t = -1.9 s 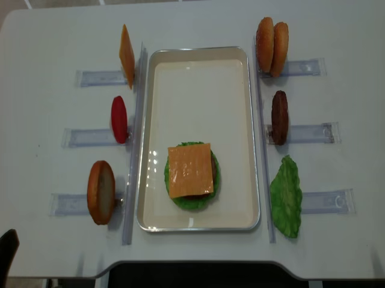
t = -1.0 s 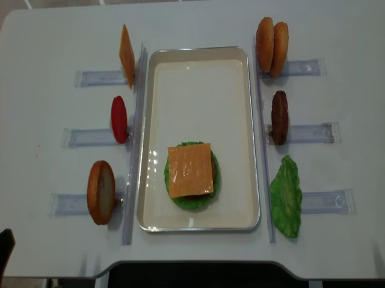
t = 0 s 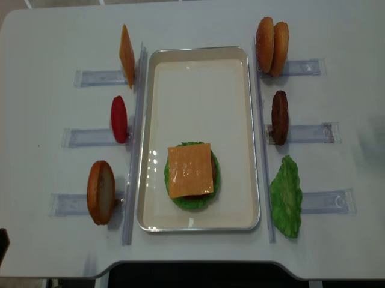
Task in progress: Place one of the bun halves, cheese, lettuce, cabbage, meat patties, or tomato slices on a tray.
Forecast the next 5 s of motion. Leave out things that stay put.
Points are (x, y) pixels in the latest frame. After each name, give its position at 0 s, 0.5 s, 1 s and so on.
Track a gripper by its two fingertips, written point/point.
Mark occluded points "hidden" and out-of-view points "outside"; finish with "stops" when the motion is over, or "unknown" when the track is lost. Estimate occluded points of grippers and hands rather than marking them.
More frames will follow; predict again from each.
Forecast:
right gripper: outside outside outside outside outside outside outside (253, 17)/(283, 16) (251, 16)/(281, 16) (248, 26)/(278, 25) (246, 40)/(276, 37)

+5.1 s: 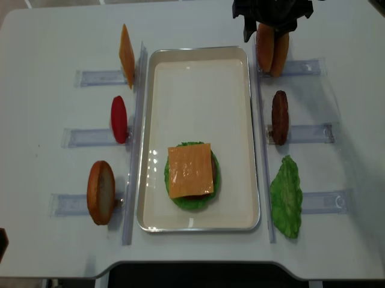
sesame top bun half: (265, 44) (264, 44) (262, 44) (260, 32) (259, 20) (246, 40) (230, 68) (201, 119) (188, 151) (188, 158) (186, 159)
right gripper: (245, 41)/(276, 39) (256, 41)/(273, 38) (254, 39)/(270, 37) (253, 25)/(269, 23) (252, 11)/(268, 10) (241, 28)/(255, 30) (226, 54)/(239, 59) (199, 109)/(211, 114) (186, 142)/(197, 147) (185, 149)/(196, 154) (182, 150)/(194, 155)

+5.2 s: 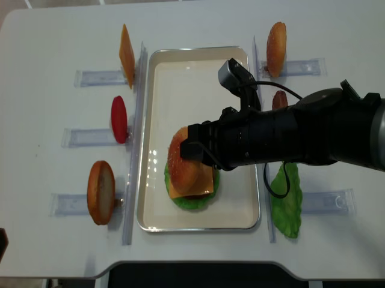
sesame top bun half: (185, 160) (184, 160) (183, 160) (185, 160) (186, 160) (187, 160) (188, 160) (189, 160) (192, 161) (196, 163) (196, 163)
right gripper: (180, 150)/(192, 155) (180, 151)/(192, 156) (180, 151)/(192, 156) (181, 150)/(193, 156) (182, 150)/(193, 155) (183, 150)/(194, 155) (184, 149)/(195, 154) (185, 148)/(195, 154) (188, 149)/(200, 157) (192, 151)/(206, 161) (195, 139)/(211, 151)

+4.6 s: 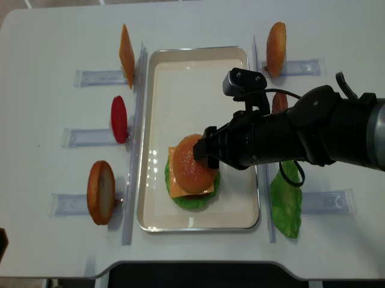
right gripper: (194, 152)/(209, 163) (195, 134)/(212, 146) (212, 107)/(230, 119) (277, 85)/(288, 102) (342, 62)/(346, 86) outside outside outside outside outside outside

